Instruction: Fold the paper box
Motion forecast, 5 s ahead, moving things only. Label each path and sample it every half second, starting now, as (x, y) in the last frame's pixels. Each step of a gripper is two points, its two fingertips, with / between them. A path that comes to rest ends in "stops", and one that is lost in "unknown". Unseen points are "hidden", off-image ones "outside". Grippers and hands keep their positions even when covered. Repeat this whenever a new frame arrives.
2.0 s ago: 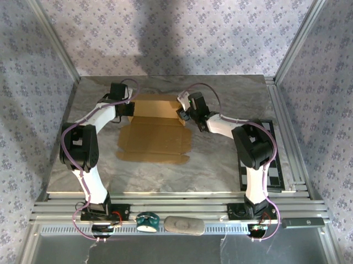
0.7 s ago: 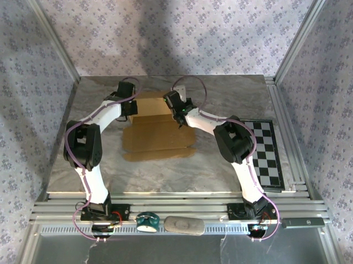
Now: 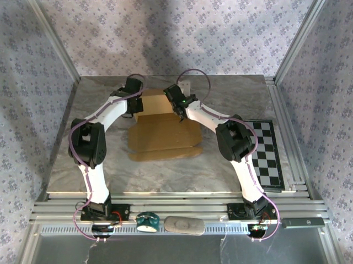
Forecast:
brown cardboard box: (163, 126) (164, 127) (164, 128) (166, 128) (168, 127) (169, 126) stops
robot's left gripper: (134, 109)/(134, 109) (134, 110)/(135, 110) (136, 110)/(136, 110) (137, 111)/(138, 111) (138, 109)/(138, 109) (139, 108)/(140, 108) (140, 108)/(140, 108) stops
robot's right gripper: (189, 98)/(190, 98) (191, 101)/(191, 101) (192, 101)/(193, 101) (192, 102)/(198, 101) (188, 100)/(198, 99) (200, 98)/(211, 98) (200, 97)/(210, 98) (193, 107)/(202, 107) (193, 102)/(199, 102) (194, 101)/(199, 101) (197, 102)/(198, 102)

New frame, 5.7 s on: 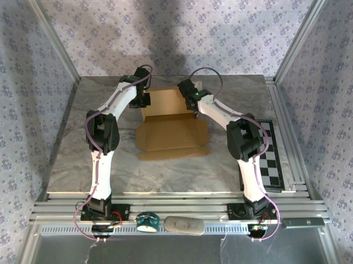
brown cardboard box: (172, 124) (169, 128) (168, 123) (165, 113) (163, 107) (163, 107) (163, 106) (165, 105) (165, 107) (168, 105) (170, 102)
robot's left gripper: (141, 107)/(142, 107) (139, 110)/(139, 110) (132, 112)/(138, 111) (131, 108)/(141, 105) (119, 79)/(126, 72) (165, 128)/(169, 114) (172, 122)/(173, 110) (166, 122)/(166, 119) (144, 117)/(144, 116) (136, 98)/(136, 98) (148, 84)/(149, 85)
robot's right gripper: (194, 103)/(206, 102) (198, 92)/(211, 91) (198, 101)/(211, 101) (199, 101)/(212, 101) (213, 95)/(226, 98) (216, 95)/(230, 97) (213, 98)/(227, 101) (214, 99)/(228, 101) (216, 98)/(230, 100) (207, 104)/(221, 105) (207, 109)/(220, 110)

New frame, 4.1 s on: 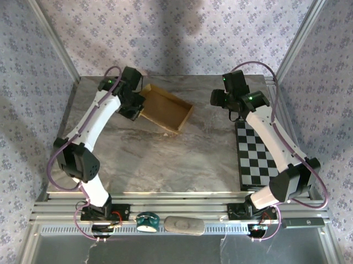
brown cardboard box: (165, 107) (169, 105) (170, 102) (173, 102) (176, 103) (176, 104) (174, 106) (171, 109) (176, 105) (182, 99) (181, 98)
robot's left gripper: (139, 114)/(140, 113) (140, 95)/(140, 95) (151, 80)/(152, 81) (161, 80)/(161, 80) (163, 81)/(163, 82) (163, 83)/(164, 84) (163, 82)/(163, 83) (163, 73)/(168, 81) (133, 63)/(151, 67) (125, 106)/(137, 105) (136, 85)/(147, 87)
robot's right gripper: (215, 98)/(229, 100) (207, 105)/(220, 106) (207, 109)/(220, 110) (209, 103)/(223, 100) (208, 84)/(218, 74) (197, 85)/(204, 74) (195, 79)/(195, 79) (192, 84)/(192, 84) (204, 89)/(204, 89) (213, 91)/(213, 91) (211, 89)/(211, 89)

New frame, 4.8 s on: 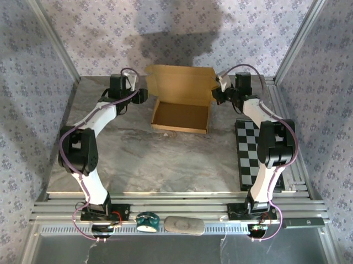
brown cardboard box: (181, 98) (181, 96) (180, 94) (180, 91) (180, 90) (180, 95) (180, 100) (181, 105) (182, 107) (184, 110) (187, 111)
robot's left gripper: (133, 91)/(145, 93) (137, 74)/(147, 77) (144, 72)/(153, 76) (154, 75)/(158, 77) (155, 76)/(155, 76) (152, 85)/(152, 85) (152, 90)/(152, 90) (153, 95)/(153, 95) (155, 99)/(155, 99) (155, 101)/(155, 101) (159, 103)/(159, 103)
robot's right gripper: (212, 91)/(212, 91) (210, 89)/(210, 89) (209, 88)/(209, 88) (210, 87)/(210, 87) (208, 82)/(208, 82) (204, 86)/(204, 86) (204, 90)/(204, 90) (206, 94)/(206, 94) (207, 96)/(208, 96) (208, 99)/(209, 99) (205, 104)/(212, 105)

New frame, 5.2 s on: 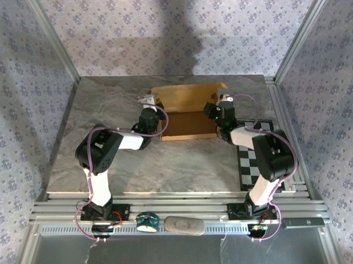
brown cardboard box: (188, 111) (190, 109) (192, 108) (192, 108) (191, 109) (189, 110) (186, 112) (184, 115) (183, 117) stops
robot's left gripper: (160, 103)/(160, 103) (162, 104)/(162, 104) (162, 104)/(162, 104) (162, 104)/(162, 104) (161, 103)/(161, 103) (160, 102)/(160, 102) (157, 108)/(164, 107) (156, 109)/(167, 106) (157, 119)/(167, 116) (156, 127)/(165, 122) (130, 90)/(136, 81)
robot's right gripper: (207, 105)/(214, 107) (230, 87)/(239, 94) (227, 59)/(238, 70) (212, 79)/(221, 90) (208, 80)/(215, 92) (209, 91)/(214, 99) (209, 95)/(214, 102) (207, 101)/(212, 107) stops

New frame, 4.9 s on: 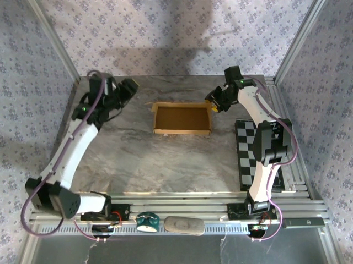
robot's left gripper: (130, 95)/(137, 86) (145, 106)/(152, 98) (153, 115)/(157, 110) (154, 116)/(157, 113) (154, 122)/(157, 120) (151, 123)/(155, 120) (147, 123)/(152, 121) (147, 128)/(152, 126) (147, 121)/(154, 118) (151, 130)/(155, 129) (150, 131)/(155, 129)
robot's right gripper: (207, 102)/(211, 108) (205, 104)/(210, 109) (205, 105)/(210, 110) (206, 109)/(210, 113) (206, 117)/(210, 120) (207, 119)/(211, 121) (207, 120)/(211, 122) (208, 122)/(213, 124) (209, 121)/(216, 123) (210, 126)/(216, 128) (210, 127)/(214, 128)

